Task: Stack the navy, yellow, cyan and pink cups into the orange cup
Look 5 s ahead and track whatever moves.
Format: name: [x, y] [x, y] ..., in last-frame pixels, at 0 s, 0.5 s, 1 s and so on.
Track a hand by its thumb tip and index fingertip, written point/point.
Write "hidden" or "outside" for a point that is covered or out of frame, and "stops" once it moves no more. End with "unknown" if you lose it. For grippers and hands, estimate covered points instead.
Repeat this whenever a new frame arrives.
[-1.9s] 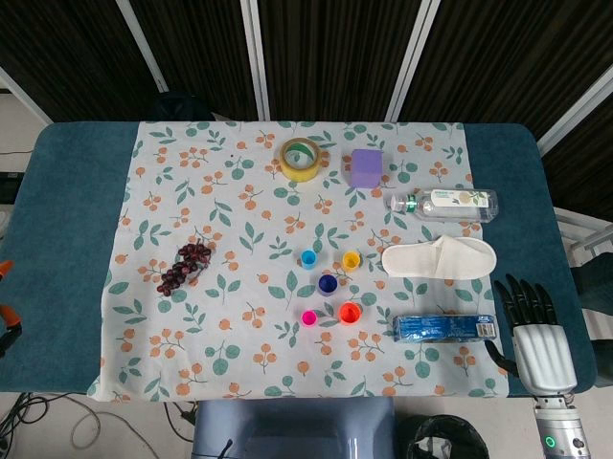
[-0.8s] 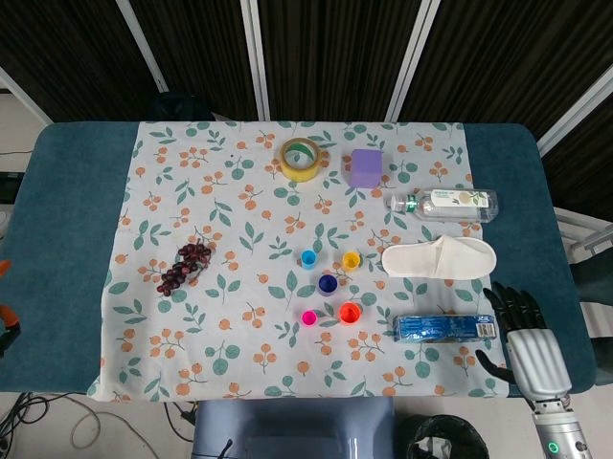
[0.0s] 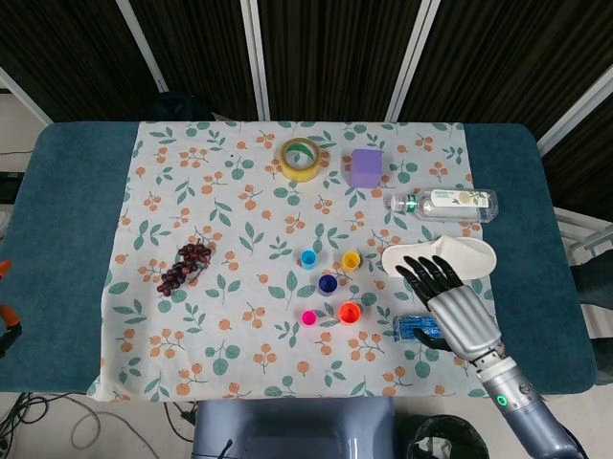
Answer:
navy cup: [328, 285] [328, 285] [328, 285] [328, 285] [328, 285] [328, 285] [328, 285] [327, 284] [328, 278] [341, 304] [345, 308]
right robot hand: [416, 331]/[397, 267] [364, 311]/[341, 256] [332, 307]/[319, 263] [326, 297]/[315, 259] [329, 297]/[320, 261] [332, 296]/[323, 263] [329, 296]/[321, 267] [328, 295]/[321, 270] [329, 290]/[322, 264] [344, 316]/[334, 291] [348, 319]/[339, 295]

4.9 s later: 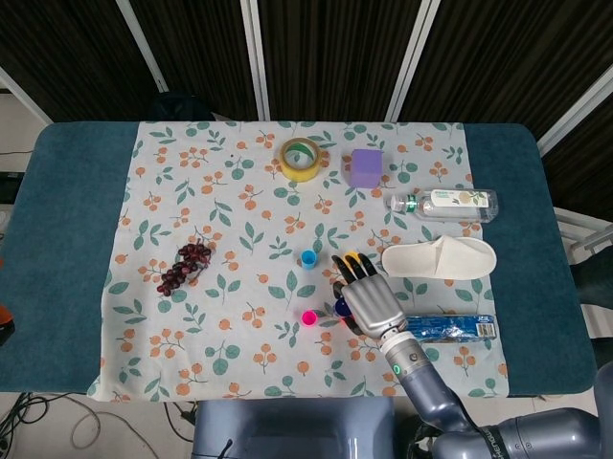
yellow cup: [351, 261] [351, 261] [351, 261] [351, 261] [351, 261] [351, 261] [351, 261] [351, 261] [351, 260] [348, 262] [343, 280]
right robot hand: [347, 318]/[338, 295] [354, 320]/[345, 295] [356, 321]/[341, 284] [357, 313]/[339, 262] [358, 278]/[347, 228] [357, 277]/[350, 240] [353, 274]/[348, 243] [350, 274]/[346, 248] [351, 272]/[347, 249] [348, 272]/[345, 249] [345, 291]/[338, 267]

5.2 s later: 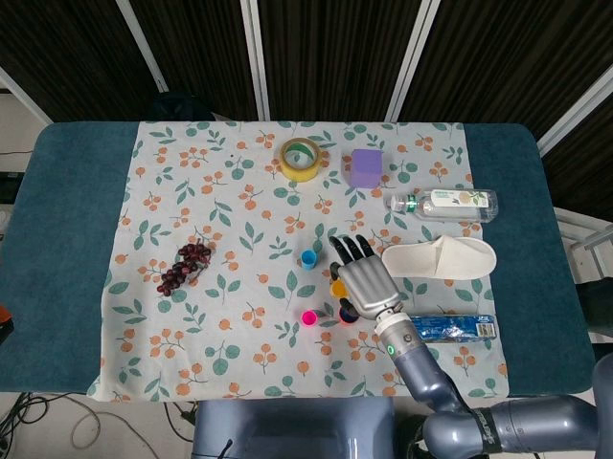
yellow cup: [340, 289] [350, 308] [351, 311] [351, 312] [350, 313] [350, 313] hidden hidden hidden hidden [350, 313]
cyan cup: [308, 259] [308, 259] [308, 259] [308, 259] [308, 259] [308, 259] [308, 259] [308, 259] [308, 259] [310, 262] [324, 277]
right robot hand: [343, 300]/[334, 276] [354, 319]/[344, 296] [354, 322]/[345, 299] [355, 322]/[343, 293] [349, 311]/[330, 258] [326, 283]/[313, 234] [313, 276]/[305, 241] [307, 271]/[301, 243] [307, 270]/[303, 247] [309, 272]/[305, 252] [324, 288]/[317, 267]

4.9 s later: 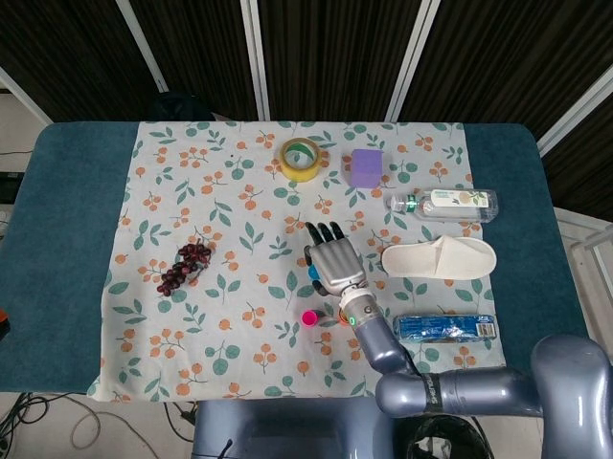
cyan cup: [316, 272] [356, 296] [353, 310] [351, 308] [352, 312] [350, 313] hidden hidden hidden hidden hidden
right robot hand: [315, 283]/[309, 262] [357, 307]/[350, 286] [355, 321]/[347, 299] [352, 318]/[345, 297] [354, 323]/[347, 301] [347, 327]/[330, 287] [326, 336]/[311, 301] [318, 335]/[306, 307] [314, 331]/[304, 307] stops

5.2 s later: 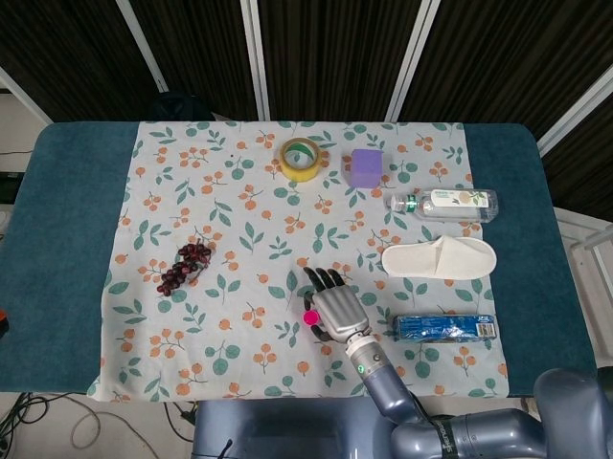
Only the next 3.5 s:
pink cup: [311, 317] [325, 308] [338, 301] [351, 304] [351, 310] stops
right robot hand: [314, 327]/[307, 308] [329, 318]/[322, 297] [341, 312]/[335, 292] [355, 315]/[349, 294] [354, 320]/[348, 299] [357, 319]/[348, 286] [391, 306]/[384, 250] [436, 294]/[439, 231]

